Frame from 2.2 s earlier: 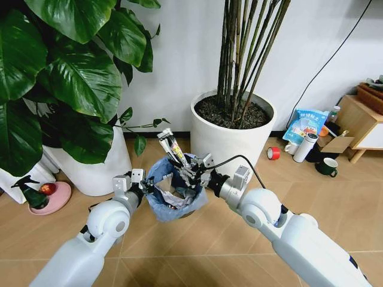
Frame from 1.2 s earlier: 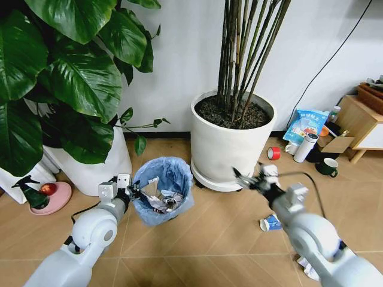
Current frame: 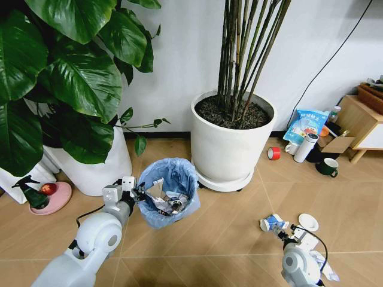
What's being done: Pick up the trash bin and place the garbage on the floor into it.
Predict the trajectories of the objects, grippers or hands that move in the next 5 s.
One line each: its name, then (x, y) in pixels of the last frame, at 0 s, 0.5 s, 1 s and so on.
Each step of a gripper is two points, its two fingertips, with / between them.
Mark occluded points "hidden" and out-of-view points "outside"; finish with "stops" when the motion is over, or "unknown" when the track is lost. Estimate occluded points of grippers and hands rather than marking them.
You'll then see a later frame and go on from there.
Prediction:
blue and white paper cup: (274, 223) (273, 222) (272, 222) (273, 212) (275, 195) (264, 173) (203, 156) (175, 161) (170, 182) (167, 186) (164, 185)
crumpled white paper: (317, 265) (317, 265) (317, 265) (317, 265) (317, 265) (317, 265) (317, 265) (317, 265) (317, 265) (313, 265) (308, 265)
robot's right gripper: (296, 239)/(277, 224) (289, 229)/(271, 217) (279, 227)/(265, 215) (274, 224)/(268, 219) (282, 212)/(282, 212) (262, 166)/(262, 166) (214, 144)/(214, 144) (173, 156)/(173, 156) (177, 159)/(167, 163) (217, 155)/(197, 164) (261, 171)/(238, 176)

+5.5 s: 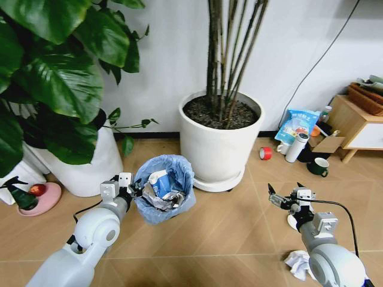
trash bin with blue liner: (165, 189) (166, 189) (167, 190) (169, 191) (169, 191) (169, 191) (169, 191) (176, 192) (183, 192) (192, 188) (194, 185)
blue and white paper cup: (160, 184) (161, 184) (162, 185) (164, 185) (164, 186) (164, 186) (163, 186) (172, 187) (180, 188) (189, 184) (191, 181)
crumpled white paper: (303, 265) (290, 260) (277, 256) (266, 252) (265, 252) (263, 251) (260, 246) (244, 203) (227, 161) (208, 154) (197, 163)
white round lid: (297, 221) (286, 218) (276, 215) (267, 213) stops
robot's left gripper: (140, 180)/(140, 180) (140, 181)/(140, 181) (141, 181)/(141, 181) (143, 181)/(143, 181) (144, 183)/(144, 183) (144, 183)/(144, 183) (144, 183)/(144, 183) (143, 182)/(143, 182) (156, 184)/(156, 184) (171, 177)/(171, 177) (173, 173)/(173, 173)
robot's right gripper: (295, 183)/(270, 184) (294, 187)/(269, 188) (294, 201)/(272, 201) (294, 232)/(277, 242) (277, 244)/(261, 254) (269, 244)/(257, 251) (264, 246)/(260, 248) (263, 227)/(263, 227) (236, 152)/(236, 152) (206, 155)/(206, 155) (205, 161)/(198, 165)

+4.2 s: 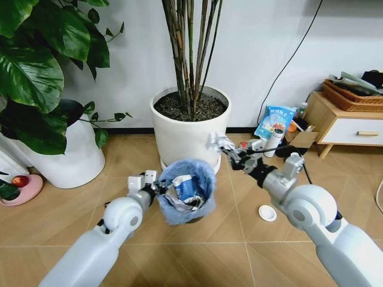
trash bin with blue liner: (186, 192) (194, 187) (194, 184) (189, 183) (179, 182) (181, 183) (184, 185) stops
blue and white paper cup: (184, 188) (190, 182) (191, 181) hidden hidden hidden hidden hidden hidden hidden hidden
crumpled white paper: (220, 144) (202, 159) (194, 167) (188, 179) (178, 178) (180, 179) (183, 182) stops
robot's left gripper: (166, 180)/(166, 180) (173, 174)/(173, 174) (172, 173)/(172, 173) (167, 173)/(167, 173) (156, 173)/(156, 173) (158, 174)/(158, 174) (160, 176)/(161, 176) stops
robot's right gripper: (217, 145)/(217, 145) (204, 162)/(203, 163) (206, 161)/(195, 167) (224, 147)/(205, 155) (283, 167)/(263, 167) (296, 205)/(278, 205) (286, 214)/(269, 214) (276, 209)/(260, 208) (272, 210)/(263, 209) (269, 211)/(267, 211) (269, 211)/(269, 211)

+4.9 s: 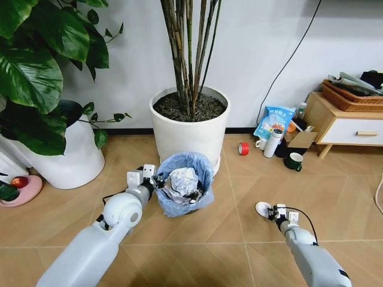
trash bin with blue liner: (185, 184) (185, 184) (186, 185) (188, 186) (189, 186) (187, 184) (184, 184) (183, 184) (183, 184) (183, 184) (159, 188)
blue and white paper cup: hidden hidden hidden hidden hidden (180, 180) (177, 179) (177, 179) (177, 179) (176, 179) (150, 184)
crumpled white paper: (184, 181) (184, 181) (185, 182) (186, 183) (186, 183) (185, 182) (183, 182) (182, 182) (182, 182) (182, 182) (157, 185)
white round lid: (264, 209) (271, 197) (240, 182) (209, 167) (194, 170) (197, 181) (196, 183) (195, 184) (194, 184) (195, 184) (171, 187)
robot's left gripper: (162, 174)/(162, 174) (162, 174)/(162, 174) (162, 176)/(162, 176) (166, 176)/(166, 176) (166, 175)/(166, 175) (165, 174)/(165, 174) (159, 174)/(159, 174) (159, 175)/(159, 175) (160, 174)/(160, 174) (159, 175)/(159, 175) (136, 181)/(136, 181)
robot's right gripper: (268, 212)/(268, 212) (275, 196)/(275, 196) (264, 152)/(264, 152) (210, 149)/(210, 149) (200, 157)/(194, 162) (221, 144)/(204, 152) (256, 139)/(233, 147) (262, 151)/(238, 159) (263, 153)/(238, 160) (261, 153)/(237, 159) (270, 150)/(246, 156)

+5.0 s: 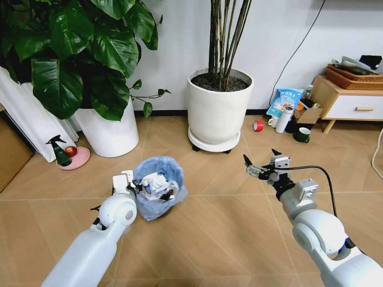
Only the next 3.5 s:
trash bin with blue liner: (159, 188) (147, 196) stops
blue and white paper cup: (150, 184) (138, 193) stops
crumpled white paper: (157, 185) (144, 192) stops
white round lid: (171, 187) (158, 192) (156, 191) stops
robot's left gripper: (136, 181)/(136, 181) (122, 193)/(123, 193) (122, 195)/(122, 195) (118, 194)/(127, 191) (111, 175)/(132, 168) (104, 156)/(130, 156) (90, 178)/(118, 177) (87, 177)/(118, 174)
robot's right gripper: (270, 150)/(246, 156) (273, 151)/(249, 156) (274, 151)/(249, 156) (273, 151)/(249, 155) (274, 149)/(249, 153) (302, 146)/(274, 148) (333, 167)/(301, 165) (318, 169)/(284, 168)

